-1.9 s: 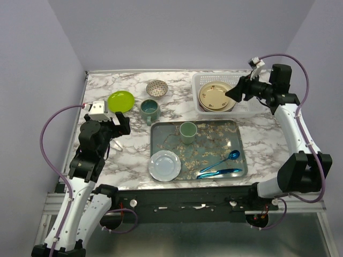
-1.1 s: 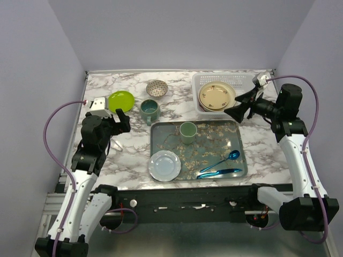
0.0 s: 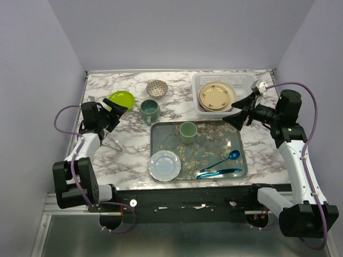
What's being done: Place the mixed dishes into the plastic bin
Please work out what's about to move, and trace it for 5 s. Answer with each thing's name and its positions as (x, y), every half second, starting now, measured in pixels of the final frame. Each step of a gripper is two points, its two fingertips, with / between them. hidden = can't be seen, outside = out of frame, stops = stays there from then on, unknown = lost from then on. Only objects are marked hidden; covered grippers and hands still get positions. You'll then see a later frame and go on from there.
lime green plate: (121, 102) (121, 102) (121, 102) (120, 102) (119, 103) (116, 100) (117, 93) (140, 96) (162, 102) (179, 109) (190, 111)
robot's left gripper: (119, 120)/(127, 108) (118, 119)/(125, 107) (115, 117)/(120, 108) (114, 113)/(116, 109) (112, 111)/(112, 111) (105, 105)/(105, 105) (109, 104)/(109, 104) (128, 106)/(128, 106) (153, 112)/(153, 112) (167, 116)/(167, 116) (177, 117)/(177, 117)
robot's right gripper: (223, 117)/(232, 105) (223, 118)/(231, 105) (223, 118)/(231, 105) (223, 118)/(231, 105) (223, 118)/(231, 105) (223, 118)/(231, 105) (223, 118)/(230, 105) (222, 118)/(229, 106) (221, 120)/(227, 108) (220, 120)/(225, 109) (219, 118)/(225, 111)

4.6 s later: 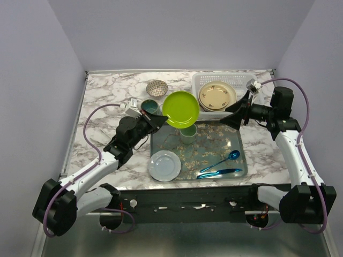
lime green plate: (181, 110) (191, 112) (205, 114) (209, 114) (210, 115) (212, 113) (213, 108) (216, 95) (217, 89) (217, 86) (215, 92)
robot's left gripper: (167, 116)/(167, 116) (177, 117)/(177, 117) (189, 118)/(189, 118) (194, 120)/(194, 120) (183, 118)/(197, 117) (156, 112)/(172, 111) (132, 112)/(152, 115) (121, 118)/(141, 120) (119, 117)/(139, 119) stops
robot's right gripper: (220, 120)/(225, 109) (219, 118)/(225, 111) (219, 115)/(223, 111) (221, 113)/(221, 113) (221, 113)/(221, 113) (224, 112)/(224, 112) (225, 107)/(225, 107) (228, 94)/(228, 94) (228, 86)/(228, 86) (228, 84)/(228, 84) (224, 91)/(225, 91)

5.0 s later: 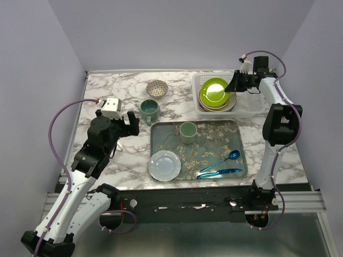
small patterned bowl: (157, 88) (157, 88) (157, 88) (157, 88) (157, 88) (157, 88) (157, 88) (157, 88) (157, 88) (157, 89) (154, 78)
robot's left gripper: (119, 117)/(138, 118) (119, 117)/(138, 118) (119, 116)/(138, 116) (129, 113)/(144, 111) (133, 94)/(147, 89) (136, 81)/(150, 76) (138, 81)/(152, 75) (142, 85)/(151, 81) (143, 92)/(150, 90) (148, 93)/(148, 93) (147, 80)/(147, 80)
robot's right gripper: (224, 91)/(225, 91) (219, 91)/(230, 91) (223, 90)/(234, 86) (219, 103)/(228, 96) (219, 107)/(225, 96) stops

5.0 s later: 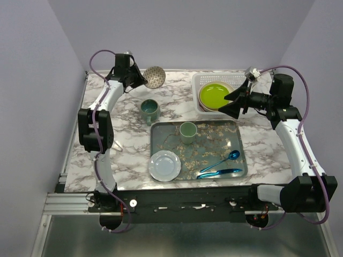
small patterned bowl: (154, 77) (163, 88) (180, 104) (190, 108) (196, 109) (201, 109) (209, 106) (211, 91) stops
robot's left gripper: (147, 81)/(147, 81) (152, 90)/(152, 90) (165, 108)/(165, 108) (178, 113)/(178, 113) (183, 115)/(183, 115) (180, 116)/(190, 113) (159, 116)/(179, 116) (133, 117)/(153, 121) (126, 120)/(146, 124) (124, 119)/(144, 123) (126, 118)/(144, 119)
robot's right gripper: (219, 109)/(224, 98) (219, 108)/(224, 98) (207, 113)/(214, 102) (199, 112)/(208, 102) (202, 107)/(205, 105) (205, 106)/(205, 106) (216, 102)/(216, 102) (219, 91)/(219, 91) (220, 89)/(221, 89) (218, 90)/(224, 89) (216, 89)/(228, 84)

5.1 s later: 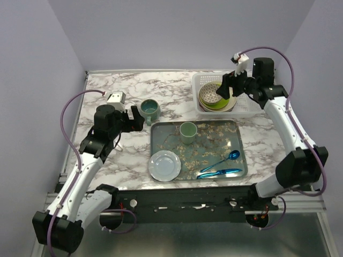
large teal mug: (150, 110) (150, 110) (150, 110) (150, 110) (152, 110) (161, 113) (170, 115) (189, 115) (199, 112) (203, 111) (204, 110)
robot's left gripper: (127, 118)/(144, 118) (130, 114)/(145, 110) (135, 101)/(146, 100) (139, 104)/(145, 105) (140, 106)/(140, 106) (133, 101)/(133, 101) (154, 112)/(154, 112) (175, 113)/(175, 113) (180, 110)/(180, 110) (184, 109)/(184, 109) (190, 106)/(190, 106)
robot's right gripper: (216, 92)/(227, 85) (208, 109)/(213, 99) (208, 114)/(211, 101) (208, 115)/(210, 102) (208, 115)/(210, 102) (208, 114)/(211, 101) (205, 112)/(210, 101) (201, 111)/(209, 99) (197, 110)/(208, 99) (197, 105)/(205, 99) (205, 101)/(205, 100)

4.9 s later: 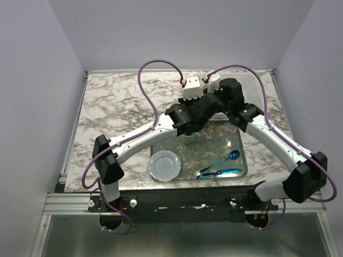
large teal mug: (204, 110) (204, 112) (203, 114) (218, 105) (236, 95) (247, 90) (247, 92) (248, 95) stops
robot's left gripper: (190, 106)/(190, 106) (189, 106)/(195, 105) (182, 105)/(203, 103) (151, 95)/(171, 98) (131, 120)/(150, 126) (127, 118)/(147, 124) (127, 118)/(147, 123) (127, 118)/(147, 123) (126, 118)/(146, 123) (127, 118)/(146, 123) (121, 115)/(141, 119)
robot's right gripper: (204, 101)/(205, 100) (204, 103)/(205, 103) (206, 106)/(207, 106) (227, 98)/(228, 98) (245, 92)/(246, 92) (257, 87)/(258, 87) (257, 88)/(258, 88) (257, 92)/(259, 92) (253, 93)/(260, 91) (251, 89)/(267, 84) (244, 99)/(263, 91)

